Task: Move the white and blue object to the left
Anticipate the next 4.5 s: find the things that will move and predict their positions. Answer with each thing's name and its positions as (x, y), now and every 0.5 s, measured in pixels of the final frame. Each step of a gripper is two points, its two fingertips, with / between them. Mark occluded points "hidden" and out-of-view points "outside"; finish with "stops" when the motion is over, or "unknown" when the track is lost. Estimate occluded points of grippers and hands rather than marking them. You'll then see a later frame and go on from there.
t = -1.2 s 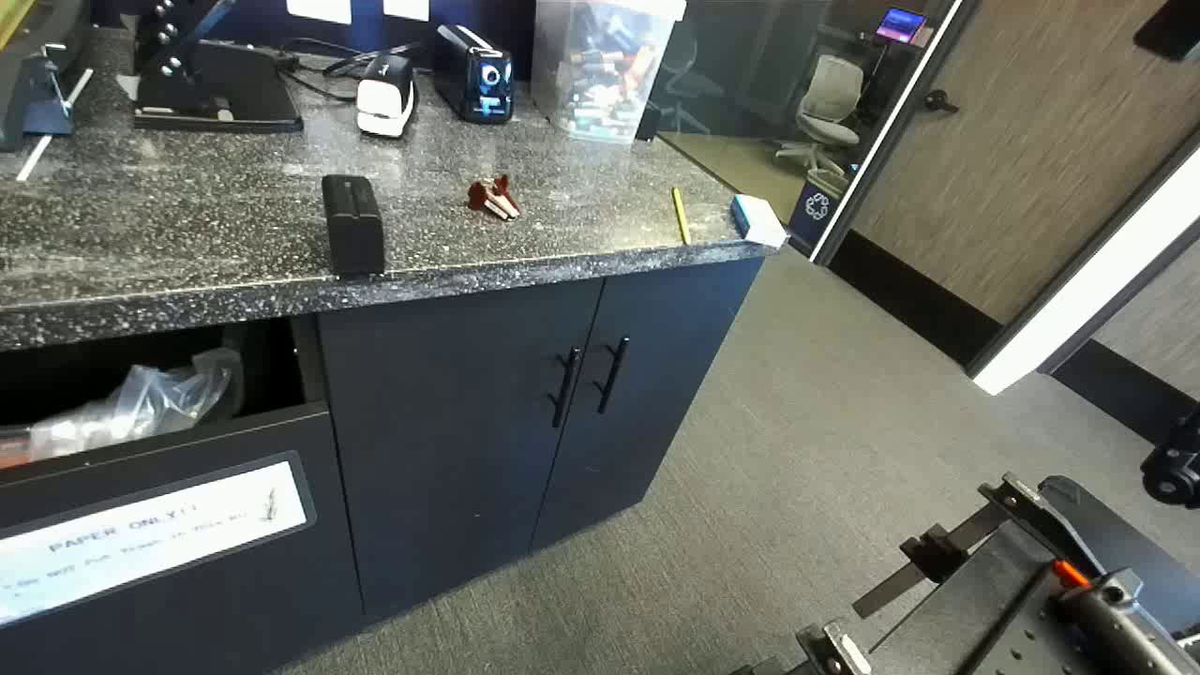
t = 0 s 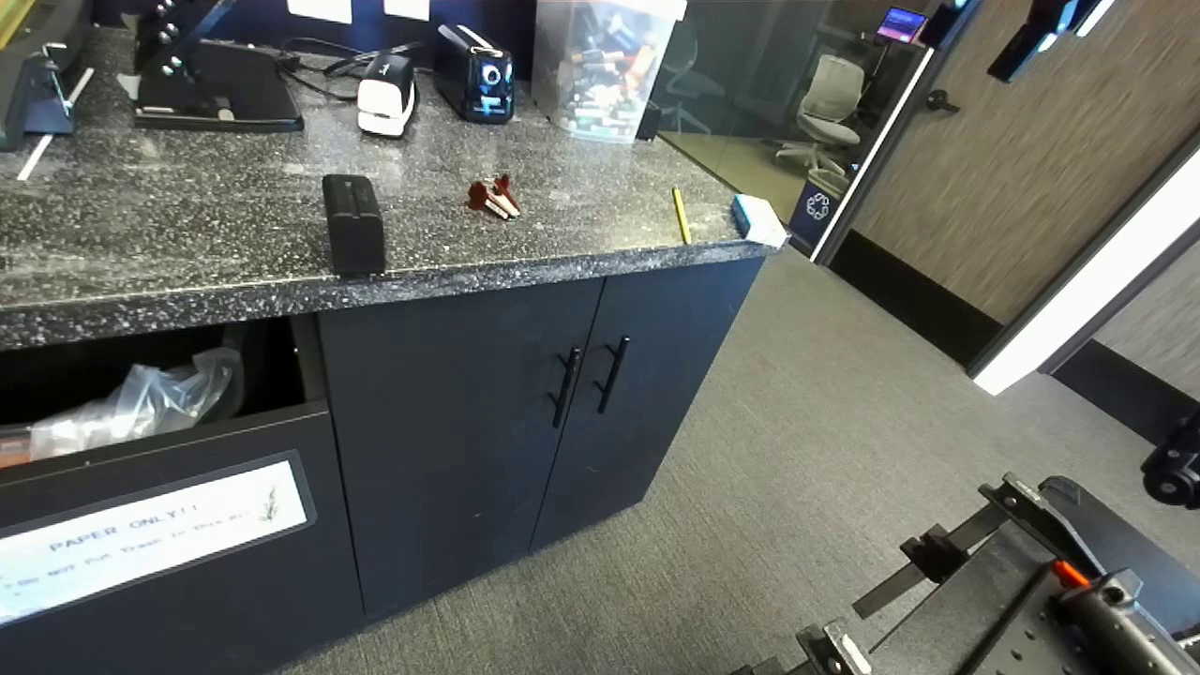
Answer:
white and blue box: (757, 221) (757, 221) (757, 221) (757, 221) (757, 221) (758, 221) (756, 221) (704, 183) (615, 162) (559, 208)
gripper: (1004, 78)/(941, 51) (924, 141)/(860, 125) (879, 205)/(818, 193) (826, 212)/(768, 199) (803, 230)/(744, 216) (802, 240)/(745, 228) (784, 249)/(747, 242) (748, 209)/(712, 204) (623, 170)/(581, 166) (594, 235)/(555, 238)

